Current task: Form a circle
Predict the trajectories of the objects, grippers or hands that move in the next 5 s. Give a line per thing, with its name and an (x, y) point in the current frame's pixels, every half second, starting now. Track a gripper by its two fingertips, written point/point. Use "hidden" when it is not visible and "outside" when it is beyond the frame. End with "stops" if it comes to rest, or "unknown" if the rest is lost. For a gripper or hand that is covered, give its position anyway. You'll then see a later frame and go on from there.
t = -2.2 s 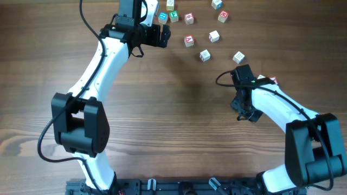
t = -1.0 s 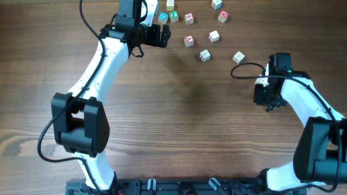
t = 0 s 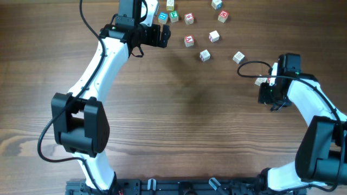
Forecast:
robot's right gripper: (261, 98)/(273, 100) (262, 94)/(271, 95) (263, 94)/(269, 94) (261, 93)/(271, 93) (253, 95)/(276, 98) (253, 86)/(253, 86) (258, 104)/(258, 104) (268, 101)/(268, 101) (265, 102)/(265, 102) (263, 101)/(263, 101) (262, 102)/(262, 102)

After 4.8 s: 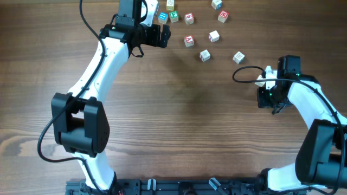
robot's right gripper: (263, 102)/(263, 102) (261, 104)/(262, 104) (262, 101)/(262, 101) (263, 100)/(263, 100) (263, 99)/(263, 99) (263, 99)/(263, 99) (292, 74)/(293, 74) (293, 81)/(294, 81) (280, 87)/(281, 87) (276, 93)/(276, 93) (275, 90)/(275, 90)

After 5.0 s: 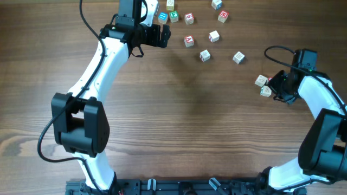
robot's right gripper: (275, 90)/(275, 90) (274, 89)/(274, 89) (271, 101)/(271, 101) (262, 87)/(262, 87) (254, 83)/(254, 83) (258, 91)/(258, 91) (259, 91)/(259, 91) (255, 102)/(255, 102) (271, 106)/(272, 106) (266, 104)/(266, 105) (269, 102)/(270, 102)

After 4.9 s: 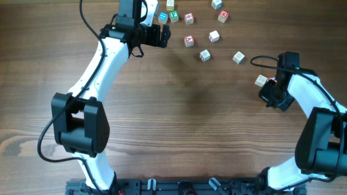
robot's right gripper: (269, 102)/(269, 103) (270, 99)/(270, 99) (270, 99)/(270, 99) (251, 84)/(251, 84) (259, 85)/(259, 85) (266, 77)/(266, 77) (269, 82)/(269, 82) stops

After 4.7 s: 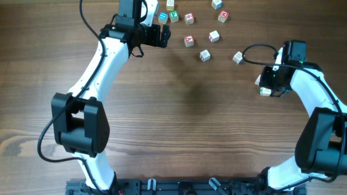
robot's right gripper: (267, 83)/(267, 83) (266, 82)/(266, 82) (265, 81)/(265, 81) (264, 82)/(264, 82) (268, 82)/(268, 82) (268, 83)/(269, 83) (265, 65)/(289, 69) (280, 77)/(316, 79) (280, 100)/(324, 97) (251, 101)/(280, 98) (251, 101)/(280, 99)

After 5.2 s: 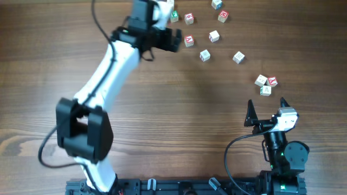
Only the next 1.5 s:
robot's left gripper: (158, 30)/(181, 38) outside/(158, 12) (23, 88)/(81, 97) (87, 93)/(120, 98)

